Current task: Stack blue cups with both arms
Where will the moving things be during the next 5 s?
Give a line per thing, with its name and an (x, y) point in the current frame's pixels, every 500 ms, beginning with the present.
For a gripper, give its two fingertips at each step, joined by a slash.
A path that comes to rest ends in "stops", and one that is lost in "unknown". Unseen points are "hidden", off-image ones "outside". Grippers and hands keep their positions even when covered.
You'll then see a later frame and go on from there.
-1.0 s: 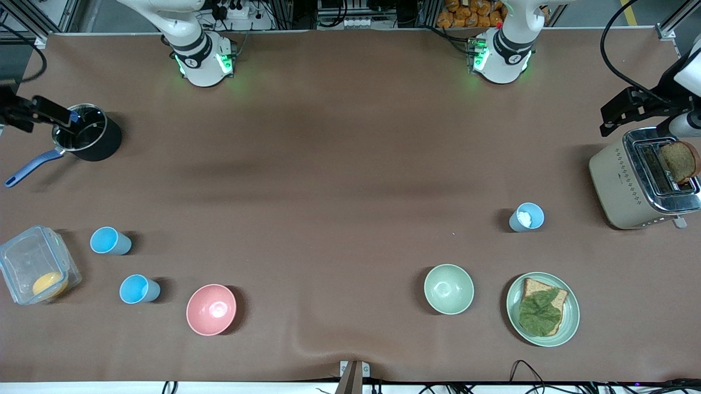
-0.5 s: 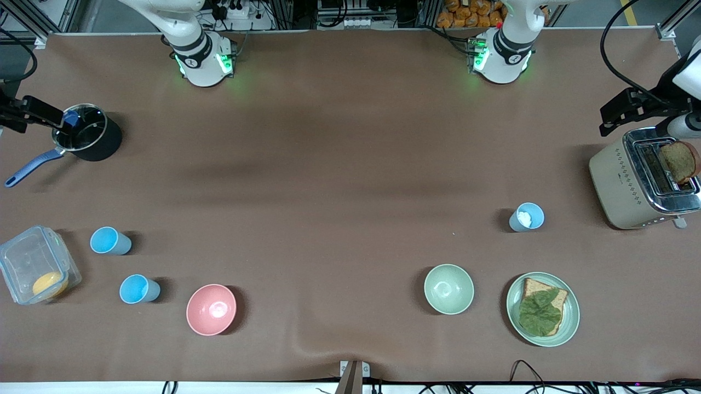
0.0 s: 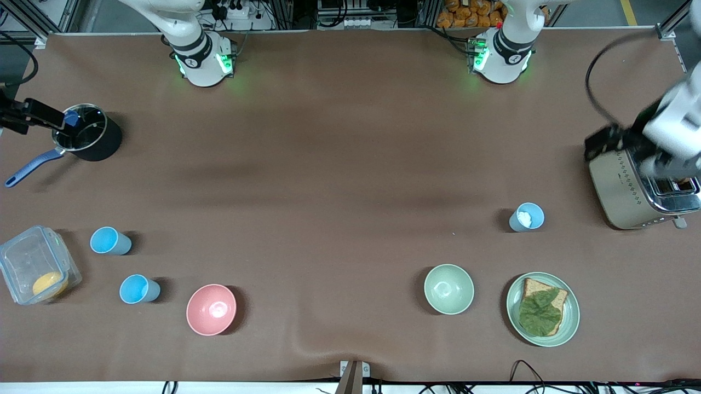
blue cup with white contents: (527, 218) (527, 218) (527, 218) (527, 219) (513, 221) (461, 212) (392, 187) (344, 167) (333, 162) stops
empty blue cup: (109, 241) (109, 241) (109, 241) (109, 241) (109, 241) (109, 241) (112, 240) (118, 237) (117, 224) (158, 211) (234, 191)
robot's left gripper: (588, 158)/(635, 157) (547, 205)/(582, 203) (537, 217)/(567, 215) (534, 222)/(553, 221) (534, 224)/(535, 224) (472, 217)/(473, 217) (379, 173)/(380, 173) (344, 161)/(345, 160) (329, 167)/(346, 162) (363, 179)/(395, 167) (474, 190)/(515, 178)
robot's right gripper: (30, 131)/(71, 132) (61, 160)/(94, 163) (63, 189)/(96, 185) (55, 227)/(85, 218) (68, 242)/(97, 232) (78, 247)/(106, 237) (90, 249)/(113, 241) (112, 243)/(114, 242) (113, 228)/(114, 228) (143, 212)/(144, 211) (230, 188)/(231, 188)

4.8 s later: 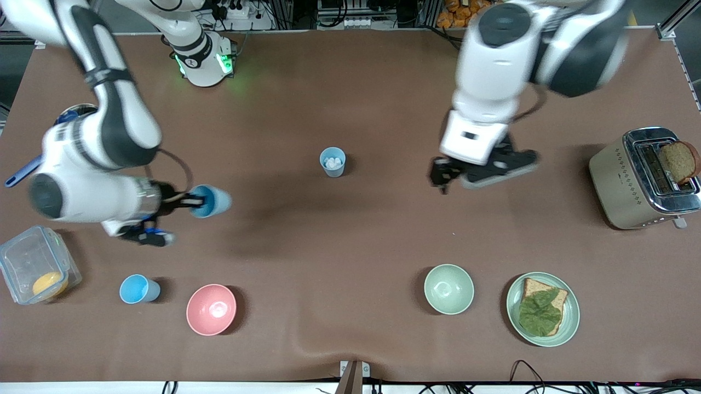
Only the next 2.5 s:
empty blue cup: (209, 201) (289, 169) (318, 153) (322, 154) (327, 154) (331, 154)
robot's left gripper: (444, 191)/(482, 179) (544, 180)/(588, 172) (579, 149)/(628, 146) (590, 142)/(641, 139) (597, 137)/(648, 133) (607, 135)/(658, 130)
robot's right gripper: (202, 199)/(203, 199) (283, 166)/(284, 166) (309, 150)/(309, 150) (318, 151)/(319, 151) (313, 150)/(324, 156) (230, 176)/(261, 184)

